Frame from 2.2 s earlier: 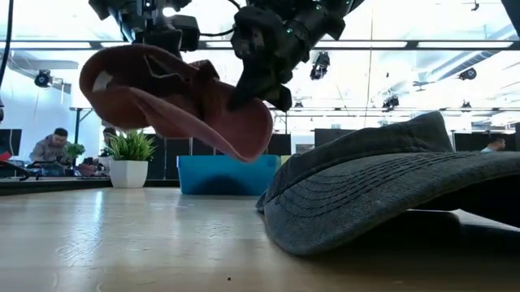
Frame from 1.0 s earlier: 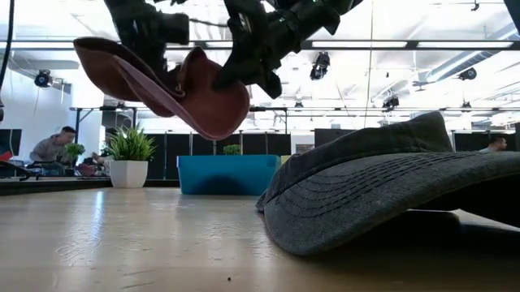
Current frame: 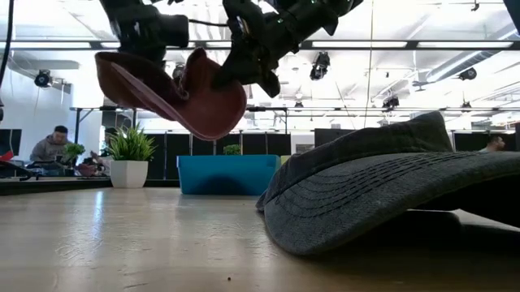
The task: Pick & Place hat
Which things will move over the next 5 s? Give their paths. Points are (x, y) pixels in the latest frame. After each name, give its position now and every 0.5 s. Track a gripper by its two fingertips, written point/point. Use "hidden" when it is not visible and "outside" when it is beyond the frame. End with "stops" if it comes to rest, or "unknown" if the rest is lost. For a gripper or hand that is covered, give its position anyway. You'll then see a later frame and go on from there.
red baseball cap: (175, 92) (169, 87) (179, 90) (181, 87) (179, 82) (178, 79) (183, 89) (187, 98) (194, 99) (201, 100) (207, 102)
robot's left gripper: (166, 100)/(166, 97) (155, 84)/(155, 80) (133, 69)/(133, 68) (140, 75)/(140, 72) (134, 67)/(133, 57) (140, 75)/(138, 65) (148, 75)/(147, 71) (156, 75)/(156, 75) (160, 67)/(160, 67) (178, 41)/(178, 41) (212, 11)/(211, 12)
robot's right gripper: (212, 84)/(212, 84) (214, 82)/(214, 82) (219, 86)/(219, 86) (224, 77)/(224, 77) (223, 76)/(224, 77) (222, 74)/(222, 75) (222, 75)/(222, 75) (226, 71)/(228, 75) (262, 73)/(264, 77) (271, 81)/(264, 79) (287, 87)/(277, 84)

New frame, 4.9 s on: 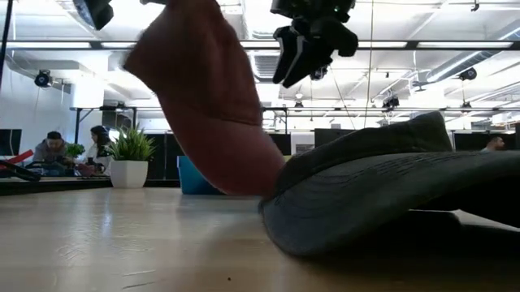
red baseball cap: (206, 101) (210, 113) (213, 144) (197, 159) (188, 166) (186, 167) (186, 167) (186, 167) (195, 166) (213, 163) (233, 160)
dark grey baseball cap: (392, 180) (425, 183) (443, 182) (443, 182) (443, 182) (443, 182) (443, 182) (443, 182) (443, 182) (446, 181) (452, 179)
robot's left gripper: (211, 8)/(210, 8) (209, 38)/(208, 40) (200, 65)/(191, 81) (149, 107)/(137, 114) (106, 102)/(83, 109) (112, 99)/(121, 86) (109, 107)/(127, 90) (100, 140)/(122, 122) (129, 146)/(149, 126) (153, 144)/(170, 121) (186, 133)/(197, 107)
robot's right gripper: (285, 86)/(275, 84) (284, 72)/(268, 71) (276, 68)/(263, 71) (278, 76)/(267, 80) (277, 85)/(267, 89) (288, 106)/(282, 115) (302, 129)/(301, 142) (294, 128)/(296, 143) stops

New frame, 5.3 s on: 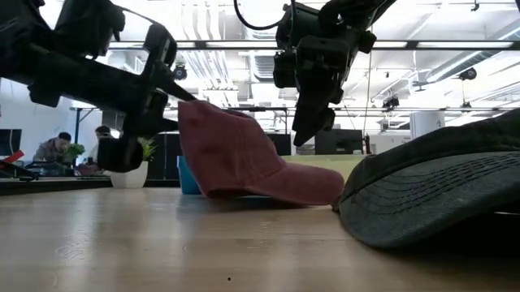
red baseball cap: (245, 158) (255, 144) (206, 116) (211, 108) (232, 107) (214, 116) (224, 114) (234, 113) (235, 113) (238, 128) (245, 141)
robot's left gripper: (201, 122)/(207, 105) (233, 88)/(234, 85) (224, 52)/(224, 50) (231, 52)/(230, 51) (230, 64)/(229, 63) (221, 80)/(220, 80) (235, 72)/(234, 72) (234, 81)/(233, 81) (229, 71)/(228, 71) (236, 106)/(234, 106) (261, 105)/(260, 106)
robot's right gripper: (295, 130)/(297, 144) (298, 117)/(297, 128) (314, 83)/(316, 91) (324, 106)/(325, 111) (330, 116)/(330, 120) (321, 108)/(324, 114) (326, 113)/(328, 119) (327, 116)/(329, 122) (327, 116)/(329, 122) (329, 118)/(330, 124) (330, 119)/(332, 126)

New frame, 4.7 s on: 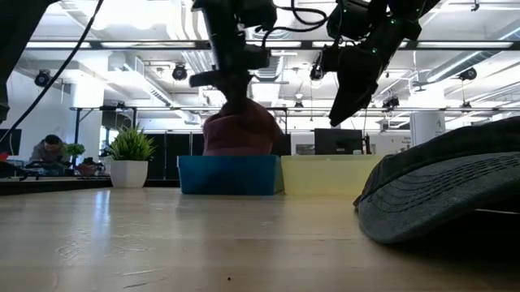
red baseball cap: (241, 138) (248, 144) (251, 147) (252, 148) (250, 150) (247, 155) (249, 153) stops
robot's left gripper: (243, 111)/(242, 112) (257, 107)/(255, 109) (251, 109)/(246, 113) (230, 99)/(233, 99) (218, 134)/(222, 136) (229, 138)/(233, 139) (222, 111)/(225, 112) (206, 105)/(210, 102) (202, 87)/(204, 81) (115, 90)/(114, 85) (40, 69)/(33, 64)
robot's right gripper: (330, 120)/(332, 126) (330, 119)/(331, 126) (328, 118)/(329, 125) (306, 122)/(312, 128) (276, 154)/(282, 156) (270, 166)/(275, 166) (283, 137)/(287, 137) (253, 138)/(260, 141) (249, 139)/(256, 143) (263, 86)/(270, 91) (261, 82)/(271, 95)

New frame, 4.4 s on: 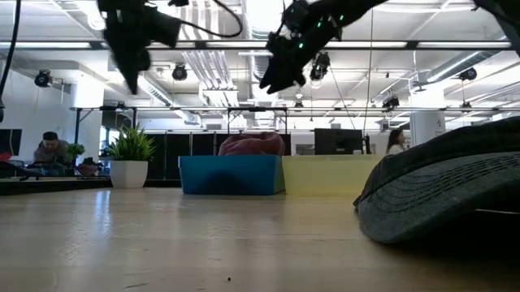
dark grey baseball cap: hidden hidden hidden hidden hidden hidden (39, 176) (40, 179) (49, 167) (74, 148) (97, 148)
robot's left gripper: (132, 93)/(131, 87) (61, 75)/(54, 70) outside outside (120, 117)/(110, 110) (81, 68)/(75, 65) (65, 120)/(58, 118) (53, 162)/(46, 155) (81, 122)/(76, 109) (110, 114)/(107, 102) (135, 132)/(133, 123)
robot's right gripper: (258, 88)/(265, 94) (262, 82)/(271, 92) (232, 42)/(249, 77) (221, 44)/(245, 85) (250, 88)/(275, 123) (177, 155)/(212, 190) (90, 131)/(132, 181) (81, 172)/(124, 214) (120, 186)/(122, 188) (151, 133)/(151, 134) (179, 118)/(180, 118)

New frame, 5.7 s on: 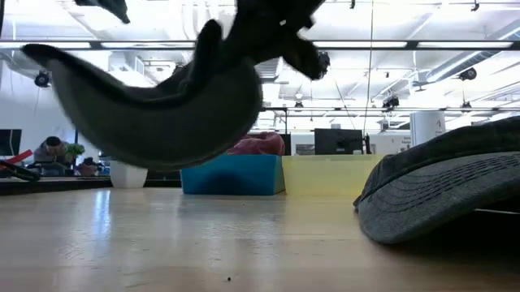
dark grey baseball cap: (465, 178) (465, 178) (465, 178) (465, 178) (465, 178) (465, 178) (465, 178) (465, 178) (470, 178) (476, 178) (480, 178)
dark grey baseball cap: (154, 101) (209, 21) (233, 5) (233, 46) (225, 113) (217, 179) (219, 175) (221, 171) (242, 175) (262, 179) (279, 182)
robot's left gripper: (129, 23)/(128, 14) (154, 20)/(152, 10) outside (148, 57)/(145, 41) (146, 99)/(143, 86) (136, 141)/(133, 131) (131, 180)/(126, 172) (182, 116)/(178, 101) (224, 83)/(223, 70) (152, 155)/(144, 151) outside
robot's right gripper: (221, 70)/(221, 71) outside outside (268, 52)/(268, 53) (237, 114)/(241, 121) (269, 145)/(296, 159) (272, 107)/(301, 127) (293, 218)/(317, 221) (253, 133)/(273, 153) (261, 71)/(288, 93) (221, 74)/(254, 97)

